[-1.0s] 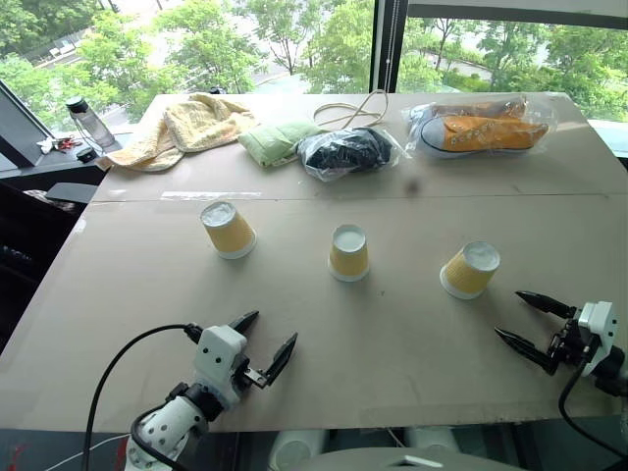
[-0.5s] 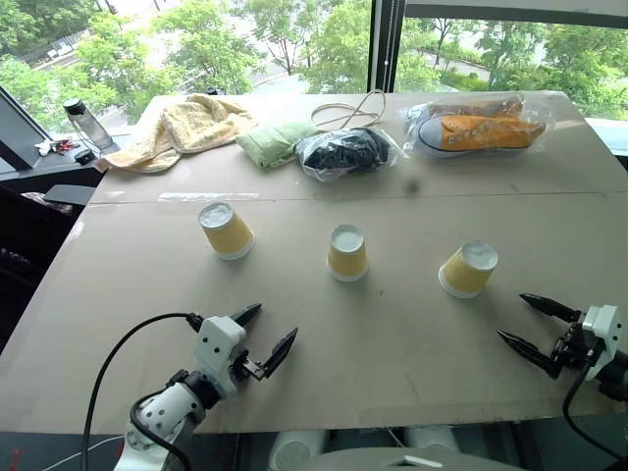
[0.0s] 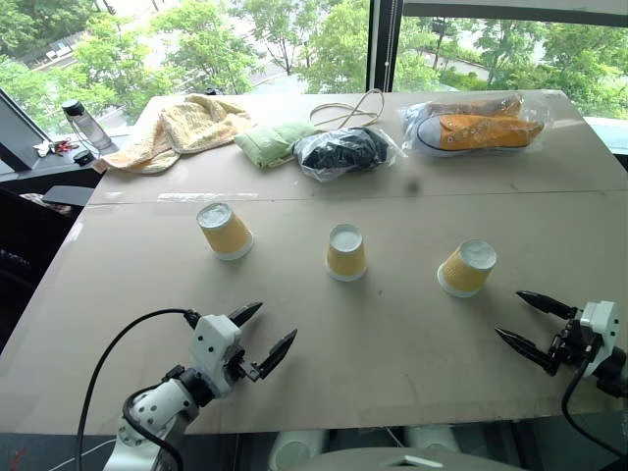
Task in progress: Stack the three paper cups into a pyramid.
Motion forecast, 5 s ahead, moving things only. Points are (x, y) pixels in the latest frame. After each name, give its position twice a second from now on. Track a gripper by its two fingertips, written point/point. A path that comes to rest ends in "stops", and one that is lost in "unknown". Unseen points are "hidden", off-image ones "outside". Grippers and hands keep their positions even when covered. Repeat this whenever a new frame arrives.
yellow paper cup: (467, 270) (465, 269) (461, 266) (455, 262) (404, 237) (391, 231) (391, 231) (391, 231) (392, 231) (389, 230) (381, 229)
yellow paper cup: (347, 253) (345, 253) (339, 253) (338, 253) (338, 253) (338, 253) (338, 253) (334, 256) (370, 218) (438, 187) (442, 228)
yellow paper cup: (227, 231) (224, 231) (217, 233) (214, 234) (213, 234) (213, 234) (213, 234) (210, 235) (212, 234) (211, 235) (204, 236)
left gripper: (263, 302)/(297, 329) (279, 262)/(302, 310) (289, 251)/(301, 308) (289, 250)/(300, 309) (272, 245)/(286, 300) (258, 244)/(275, 295) (250, 241)/(267, 290) (245, 245)/(264, 292) (260, 235)/(276, 286) (284, 222)/(295, 276) (286, 224)/(297, 276)
right gripper: (515, 292)/(495, 328) (494, 252)/(468, 287) (481, 238)/(456, 273) (473, 234)/(449, 260) (418, 213)/(394, 235) (406, 187)/(382, 222) (349, 208)/(329, 251) (336, 229)/(317, 264) (381, 192)/(360, 217) (457, 162)/(430, 183) (458, 204)/(432, 226)

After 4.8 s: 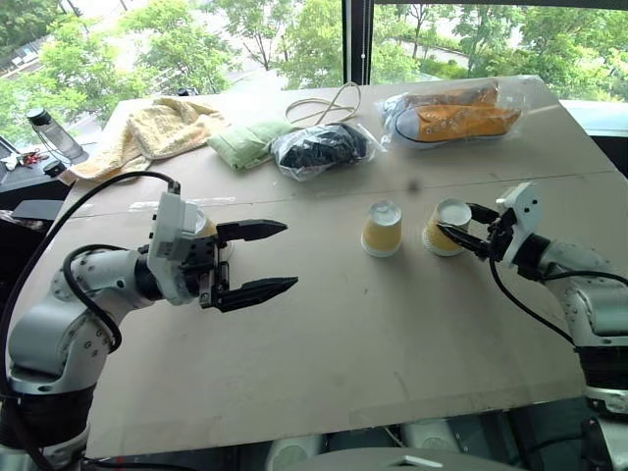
yellow paper cup: (446, 228) (435, 229) (424, 229) (428, 231) (432, 232) (432, 232) (436, 233) (436, 233) (428, 232) stops
yellow paper cup: (204, 236) (204, 236) (204, 236) (212, 234) (217, 232) (217, 229) (256, 201) (360, 172) (425, 187) (423, 191) (422, 192)
left gripper: (289, 227)/(298, 279) (282, 221)/(295, 272) (276, 215)/(291, 265) (204, 206)/(245, 230) (180, 215)/(228, 221) (190, 216)/(230, 218) (234, 186)/(268, 188) (348, 152)/(375, 164) (421, 163)/(444, 183) (418, 164)/(440, 191) (407, 159)/(431, 194)
right gripper: (462, 204)/(436, 225) (451, 203)/(425, 227) (441, 202)/(415, 230) (462, 200)/(439, 237) (462, 200)/(444, 249) (457, 215)/(445, 271) (472, 225)/(460, 278) (511, 223)/(489, 265) (529, 227)/(500, 265) (525, 223)/(496, 261) (520, 223)/(493, 262)

